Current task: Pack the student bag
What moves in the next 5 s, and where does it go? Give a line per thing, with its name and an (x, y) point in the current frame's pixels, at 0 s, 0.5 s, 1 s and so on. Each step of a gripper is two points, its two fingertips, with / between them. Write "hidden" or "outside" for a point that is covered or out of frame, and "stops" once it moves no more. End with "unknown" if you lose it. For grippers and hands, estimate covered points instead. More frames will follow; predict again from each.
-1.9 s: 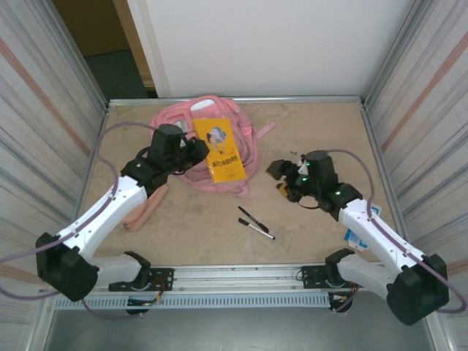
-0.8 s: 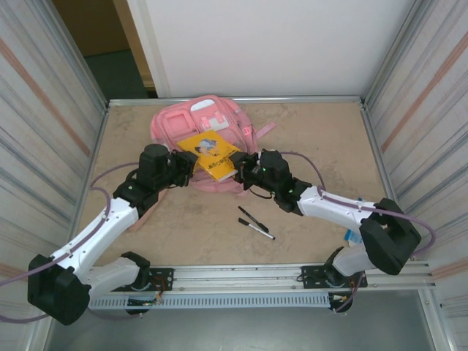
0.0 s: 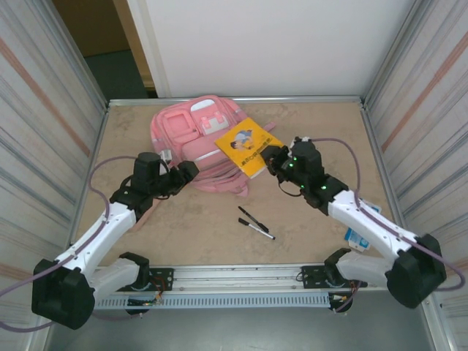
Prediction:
pink backpack: (207, 142) (207, 142) (208, 140) (209, 139) (214, 137) (221, 135) (229, 140) (239, 146) (244, 149) (244, 146) (243, 145)
yellow book: (251, 147) (281, 144) (276, 155) (270, 166) (263, 173) (258, 178) (250, 158) (241, 140) hidden hidden hidden
robot's left gripper: (190, 177)/(200, 168) (193, 171)/(205, 163) (188, 162)/(197, 154) (193, 161)/(200, 154) (199, 155)/(199, 155) (205, 130)/(205, 129) (209, 121)/(210, 121) (221, 121)/(221, 121) (235, 119)/(235, 119) (232, 129)/(232, 129) (231, 132)/(231, 132)
robot's right gripper: (260, 151)/(261, 153) (290, 150)/(292, 152) (296, 157)/(298, 159) (284, 167)/(286, 169) (273, 173)/(274, 175) (269, 179)/(271, 181) (269, 172)/(270, 175) (258, 138)/(258, 140) (247, 141)/(248, 143) (238, 141)/(239, 143) (236, 136)/(237, 144)

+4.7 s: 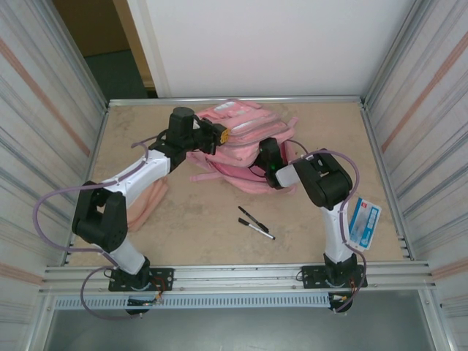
pink backpack: (243, 145) (242, 145) (242, 146) (236, 146) (230, 146) (229, 145) (228, 144) (227, 143) (224, 140) (219, 145) (222, 146)
robot's left gripper: (231, 130)/(231, 130) (229, 134)/(229, 133) (220, 135)/(220, 135) (216, 144)/(216, 144) (214, 158)/(217, 150) (173, 162)/(180, 150) (181, 167)/(188, 157) (190, 159)/(190, 159) (194, 162)/(194, 162) (202, 174)/(202, 174) (205, 172)/(205, 172)
robot's right gripper: (236, 140)/(237, 144) (238, 137)/(241, 147) (246, 145)/(254, 157) (257, 148)/(268, 158) (268, 163)/(281, 170) (240, 174)/(255, 175) (222, 186)/(238, 183) (208, 199)/(223, 195) (225, 186)/(238, 182) (224, 187)/(238, 180) (205, 185)/(219, 184)

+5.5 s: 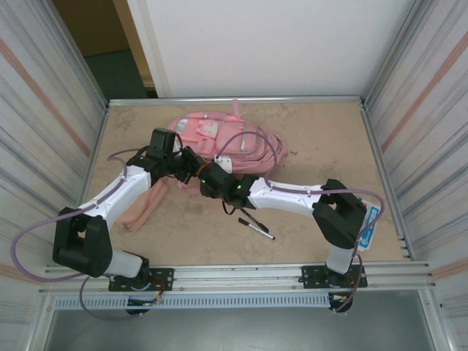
pink backpack: (225, 146) (229, 146) (235, 147) (236, 146) (237, 146) (230, 147) (226, 149) (224, 151) (224, 151) (231, 148) (233, 150)
robot's left gripper: (209, 165)/(209, 164) (212, 165)/(212, 165) (215, 167)/(215, 167) (214, 171)/(214, 171) (210, 170)/(210, 170) (195, 177)/(203, 169) (202, 186)/(210, 178) (210, 181)/(210, 181) (204, 180)/(204, 180) (199, 168)/(205, 161) (198, 193)/(206, 185)
robot's right gripper: (205, 183)/(218, 184) (213, 175)/(218, 174) (222, 177)/(223, 177) (242, 187)/(243, 187) (246, 188)/(246, 188) (229, 195)/(230, 195) (216, 199)/(216, 199) (219, 200)/(219, 199) (240, 201)/(240, 201) (222, 201)/(222, 201) (210, 201)/(210, 201)

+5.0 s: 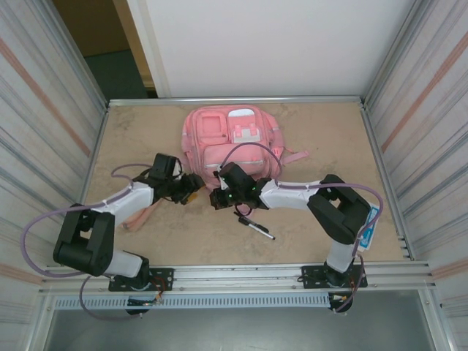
pink backpack: (233, 150) (233, 150) (231, 148) (228, 147) (223, 148) (222, 151) (222, 148) (220, 150) (217, 152) (222, 148) (228, 151)
robot's left gripper: (198, 193)/(206, 185) (208, 187)/(208, 187) (198, 179)/(198, 179) (186, 182)/(193, 173) (187, 188)/(193, 180) (187, 182)/(187, 182) (183, 182)/(189, 174) (184, 192)/(190, 186) (182, 187)/(182, 187) (186, 173)/(188, 172) (178, 169)/(184, 162)
robot's right gripper: (210, 201)/(210, 201) (211, 202)/(211, 202) (222, 200)/(222, 200) (202, 193)/(202, 193) (191, 197)/(191, 197) (207, 199)/(207, 199) (200, 196)/(200, 195) (187, 198)/(188, 198) (207, 201)/(207, 201) (206, 197)/(207, 197) (191, 196)/(192, 196)

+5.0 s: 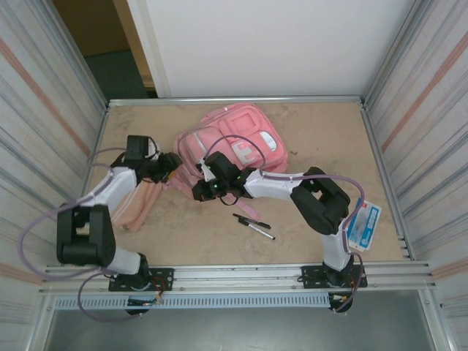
pink backpack: (228, 151) (228, 151) (231, 152) (240, 153) (236, 158) (236, 157) (237, 156) (237, 158) (237, 159) (236, 159) (244, 161)
robot's left gripper: (178, 170)/(184, 162) (179, 188)/(187, 179) (189, 182)/(189, 182) (193, 168)/(199, 162) (190, 185)/(198, 178) (199, 185)/(199, 185) (201, 181)/(201, 181) (191, 184)/(197, 178) (190, 162)/(200, 157) (205, 163)/(213, 159) (222, 162)/(223, 161)
robot's right gripper: (191, 196)/(192, 196) (189, 197)/(190, 197) (211, 203)/(211, 203) (211, 196)/(211, 196) (192, 196)/(192, 196) (211, 204)/(211, 204) (231, 201)/(232, 201) (239, 204)/(244, 203) (259, 180)/(272, 178) (269, 182)/(284, 180) (275, 184)/(289, 188)

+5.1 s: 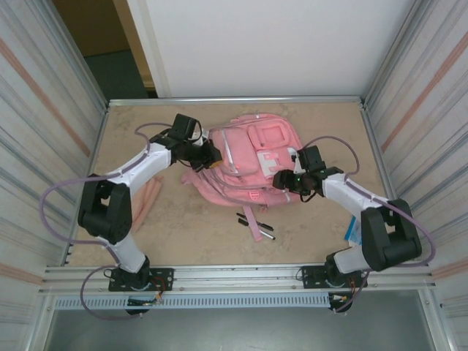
robot's left gripper: (224, 159)/(224, 159) (225, 154)/(226, 153) (227, 154)/(227, 154) (229, 156)/(229, 155) (227, 158)/(228, 158) (226, 158)/(227, 158) (225, 162)/(225, 162) (226, 166)/(226, 165) (228, 167)/(228, 167) stops
robot's right gripper: (275, 182)/(288, 186) (268, 174)/(280, 177) (262, 181)/(274, 178) (260, 191)/(272, 187) (265, 187)/(268, 186) (260, 189)/(261, 189) (253, 197)/(254, 197) (229, 199)/(230, 199) (232, 203)/(239, 202) (250, 184)/(258, 183) (234, 177)/(247, 169)

